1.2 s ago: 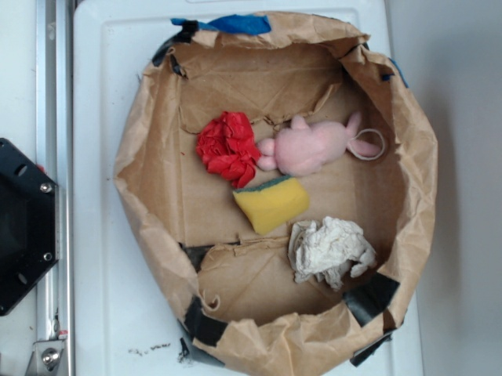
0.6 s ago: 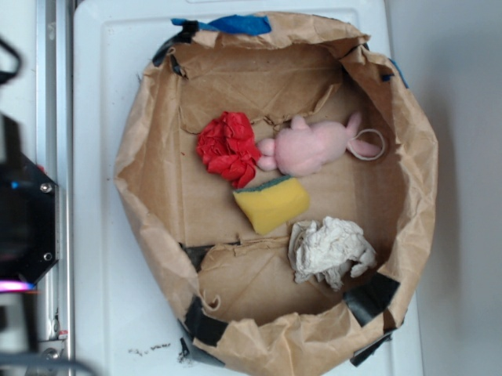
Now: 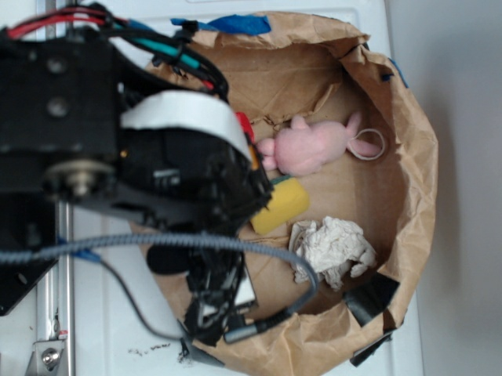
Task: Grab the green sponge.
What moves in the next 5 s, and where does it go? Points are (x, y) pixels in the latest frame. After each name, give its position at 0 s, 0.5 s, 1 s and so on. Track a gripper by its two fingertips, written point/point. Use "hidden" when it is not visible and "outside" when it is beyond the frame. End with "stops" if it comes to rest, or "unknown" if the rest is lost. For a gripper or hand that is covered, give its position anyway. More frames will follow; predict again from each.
yellow and green sponge: (272, 204) (272, 204) (272, 204) (272, 204) (275, 205) (276, 206) (278, 207) (278, 206) (281, 206) (285, 205) (287, 205)
red crumpled paper: (228, 148) hidden hidden hidden (230, 146) (235, 142) (240, 137) (241, 137) (240, 139) (237, 142) (237, 142)
robot's right gripper: (212, 172)/(243, 255) (217, 156)/(249, 225) (226, 155)/(259, 218) (237, 167)/(276, 225) (224, 184)/(266, 240) (228, 184)/(271, 238) (250, 184)/(292, 238) (257, 189)/(295, 245) (241, 192)/(265, 226) (248, 201)/(258, 216) (248, 197)/(262, 217)

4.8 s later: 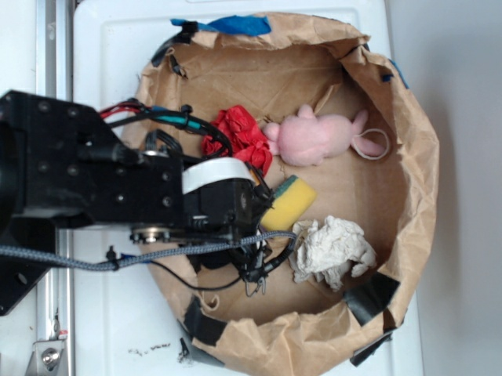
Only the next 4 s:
yellow and green sponge: (285, 205) (290, 205) hidden hidden (287, 210) (279, 210) (274, 209) (279, 207) (282, 206)
white crumpled paper: (331, 250) (333, 251) (342, 251) (337, 238) stops
robot's right gripper: (248, 201)/(258, 217) (257, 187)/(283, 224) (271, 177)/(312, 235) (270, 168)/(310, 225) (251, 181)/(275, 219) (244, 190)/(256, 214) (241, 195)/(249, 216) (253, 184)/(256, 210) (243, 159)/(245, 187)

